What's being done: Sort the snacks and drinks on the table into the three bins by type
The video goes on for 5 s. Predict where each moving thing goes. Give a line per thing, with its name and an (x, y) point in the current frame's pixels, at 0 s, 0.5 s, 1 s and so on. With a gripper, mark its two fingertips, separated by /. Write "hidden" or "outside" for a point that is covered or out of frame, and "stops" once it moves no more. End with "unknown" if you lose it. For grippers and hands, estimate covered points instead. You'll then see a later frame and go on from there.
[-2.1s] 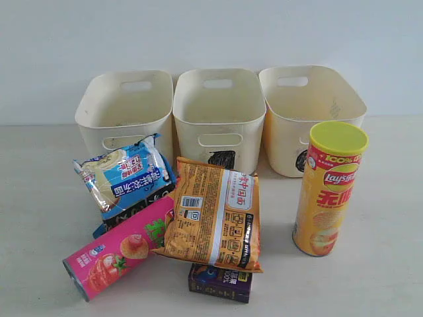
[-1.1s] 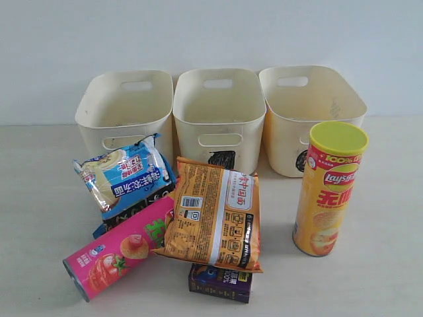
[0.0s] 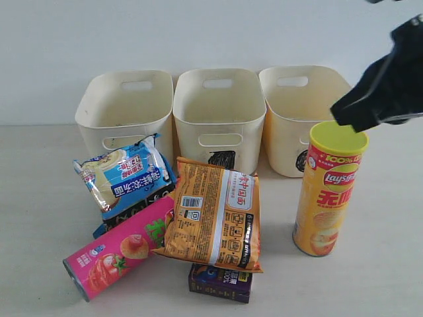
robot's right gripper: (331, 114)/(331, 114) (214, 160)/(214, 160) (198, 169)/(230, 131) (198, 169)/(239, 148) (210, 189)/(240, 160) (206, 173)/(238, 157) (171, 212)/(203, 180) (160, 218)/(202, 187) (184, 250)/(231, 222) (217, 290)/(268, 278) (225, 239)/(270, 252)

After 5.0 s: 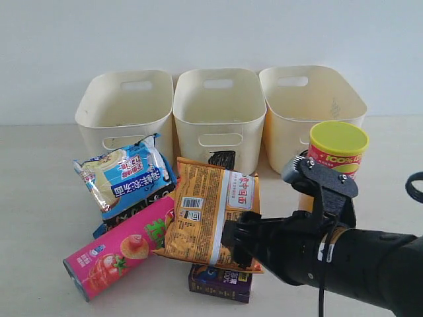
orange instant noodle packet: (213, 215) (211, 213) (212, 215) (204, 214) (204, 202) (210, 184) (215, 166) (210, 119) (270, 69) (340, 25) (325, 50)
pink Lay's chip can: (131, 241) (131, 241) (131, 241) (129, 235) (128, 234) (130, 235) (132, 236) (129, 230) stops
robot's right gripper: (225, 239)/(270, 252) (212, 235)/(252, 254) (220, 227)/(257, 244) (203, 227)/(239, 238) (204, 225)/(231, 231) (214, 202)/(232, 206) (217, 171)/(235, 176) (209, 125)/(228, 131) (264, 72)/(283, 78) (333, 26)/(353, 31) (312, 50)/(329, 52)

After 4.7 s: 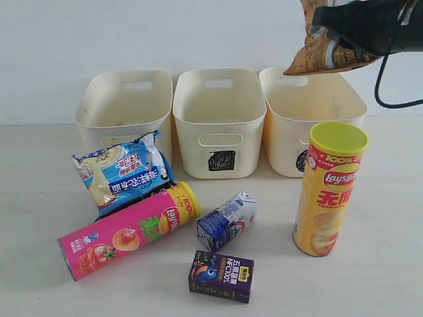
orange instant noodle packet: (339, 32) (315, 63) (312, 107) (309, 134) stops
robot's right gripper: (328, 32)/(347, 35) (307, 67)/(324, 67) (294, 70)/(328, 71) (298, 55)/(336, 40) (262, 91)/(290, 77) (198, 120)/(213, 115) (147, 153)/(184, 143) (144, 170)/(178, 157) (138, 180)/(170, 166) (135, 183)/(165, 168) (130, 193)/(157, 176)

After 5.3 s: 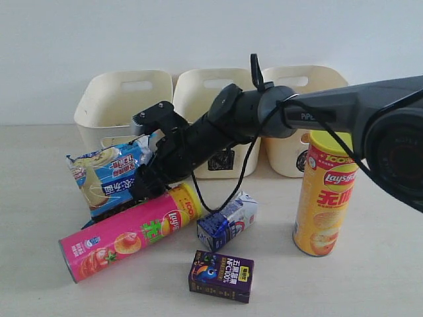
blue instant noodle packet: (118, 181) (117, 180) (110, 172) (97, 153) (97, 107) (148, 65) (237, 38) (295, 35) (308, 56) (308, 80) (311, 103)
robot's right gripper: (131, 194)/(157, 175) (135, 193)/(147, 184) (133, 184)/(144, 175) (115, 169)/(127, 159) (106, 116)/(121, 108) (151, 86)/(168, 79) (252, 52)/(270, 49) (308, 45)/(326, 45) (309, 70)/(325, 69) (298, 80)/(334, 79) (325, 56)/(330, 55)

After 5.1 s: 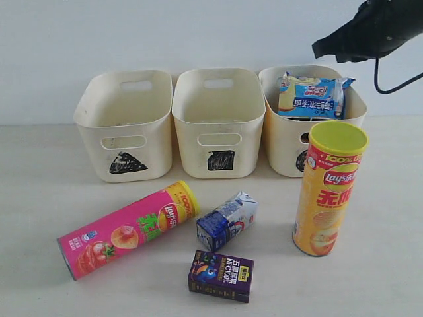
robot's right gripper: (336, 56)/(337, 56) outside outside outside outside outside outside outside outside outside outside

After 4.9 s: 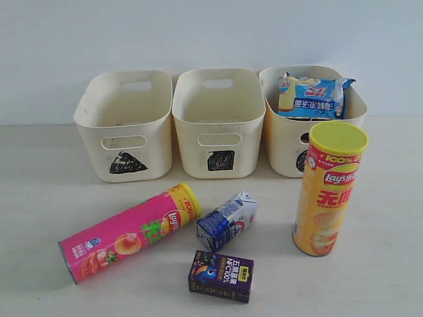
robot's left gripper: outside outside outside outside (34, 147)/(37, 149) (86, 185)/(87, 187) (120, 201)/(129, 213) (122, 196)/(151, 233) (134, 202)/(163, 237) (140, 218)/(164, 248) (142, 204)/(162, 225)

